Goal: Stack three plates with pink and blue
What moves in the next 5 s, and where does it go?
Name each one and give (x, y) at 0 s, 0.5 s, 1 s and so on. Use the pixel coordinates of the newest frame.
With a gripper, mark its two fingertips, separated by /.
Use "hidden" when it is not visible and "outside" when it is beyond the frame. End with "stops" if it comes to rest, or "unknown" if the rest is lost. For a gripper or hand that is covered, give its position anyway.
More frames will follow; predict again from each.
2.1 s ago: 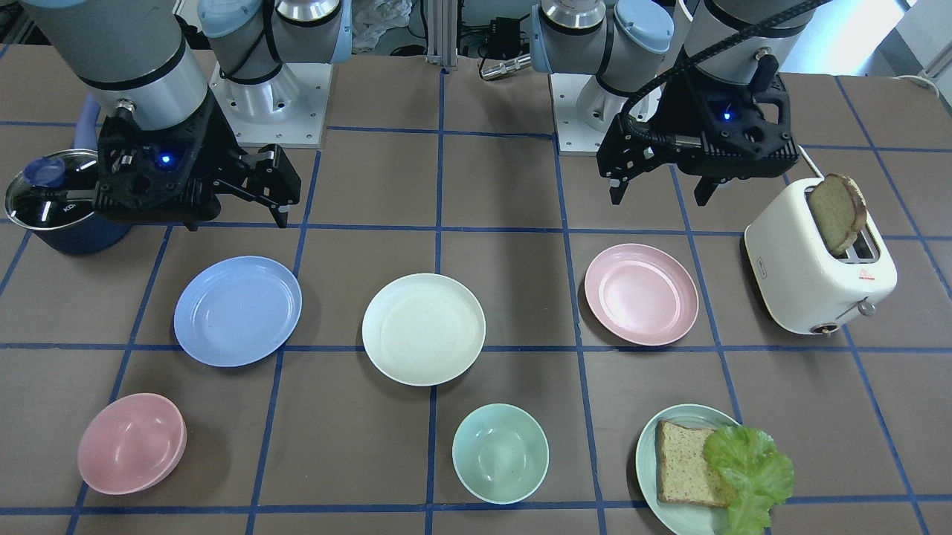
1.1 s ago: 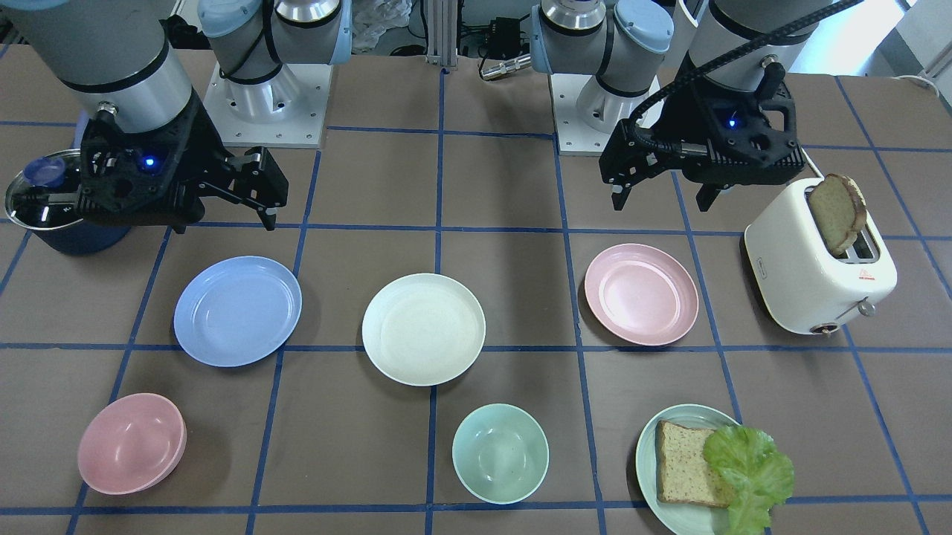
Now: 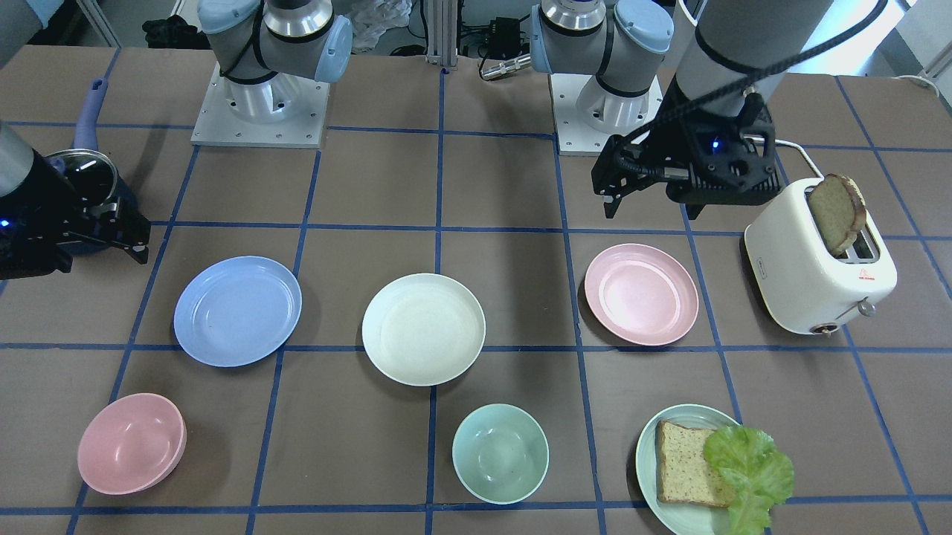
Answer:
pink plate: (641, 294) (641, 294) (641, 294) (641, 295) (641, 297) (631, 301) (590, 309) (517, 308) (470, 309) (439, 311) (428, 317)
blue plate: (238, 311) (238, 311) (238, 311) (238, 311) (238, 311) (238, 311) (237, 311) (232, 314) (227, 317) (222, 320) (213, 321)
robot's left gripper: (680, 217)/(607, 216) (648, 260)/(587, 260) (618, 284)/(567, 282) (602, 292)/(564, 290) (589, 293)/(572, 292) (584, 294)/(581, 294) (541, 298)/(539, 298) (458, 294)/(455, 294) (387, 304)/(384, 304) (372, 306)/(369, 306) (378, 313)/(370, 314)
robot's right gripper: (140, 261)/(71, 268) (153, 282)/(93, 289) (175, 295)/(124, 302) (182, 302)/(138, 308) (189, 307)/(149, 311) (193, 311)/(159, 315) (192, 313)/(166, 316) (181, 316)/(177, 316) (173, 318)/(170, 318) (165, 318)/(163, 319) (150, 319)/(147, 319)

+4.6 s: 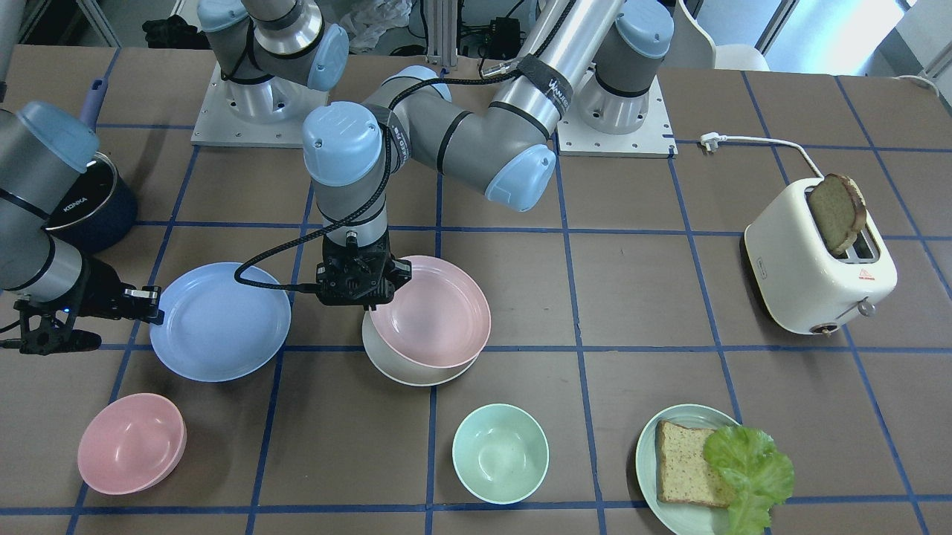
blue plate: (220, 321) (210, 322) (200, 322) (239, 321) (291, 320) (340, 318) (371, 316) (393, 316) (404, 318) (412, 317) (420, 315)
robot's left gripper: (373, 307)/(370, 307) (382, 313)/(363, 314) (424, 313)/(360, 318) (536, 297)/(468, 301) (622, 226)/(550, 224) (640, 192)/(567, 189) stops
robot's right gripper: (162, 319)/(160, 319) (145, 319)/(142, 320) (136, 320)/(133, 320) (151, 318)/(148, 318) (214, 311)/(211, 310) (277, 302)/(274, 302) (312, 297)/(309, 297) (339, 297)/(336, 296) (350, 300)/(347, 299) (359, 299)/(357, 298) (365, 297)/(363, 297)

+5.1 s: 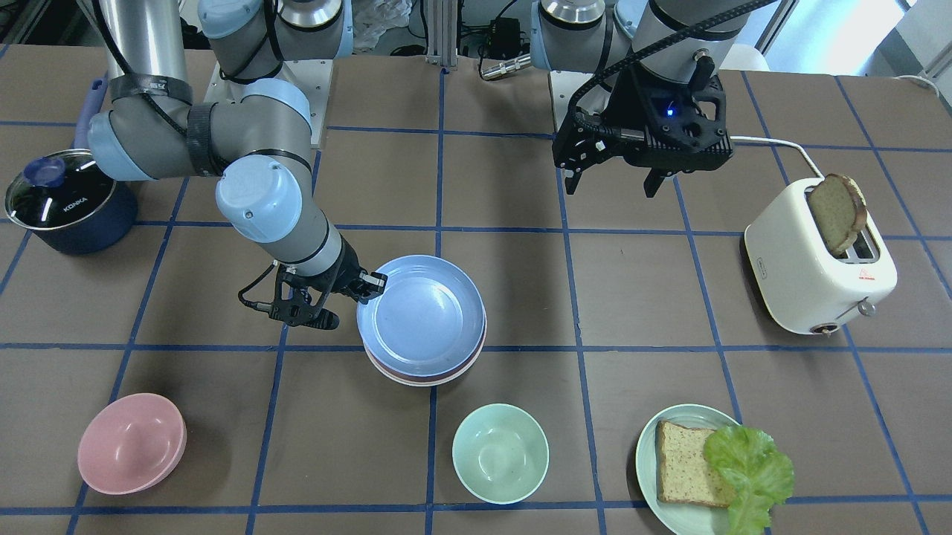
robot's right gripper: (366, 297)/(363, 297) (369, 297)/(367, 297) (369, 297)/(367, 297) (371, 298)/(365, 297) (377, 306)/(341, 300) (352, 311)/(295, 304) (284, 284)/(214, 280) (250, 223)/(174, 220) (253, 187)/(176, 186) (263, 166)/(188, 166) (265, 157)/(189, 157)

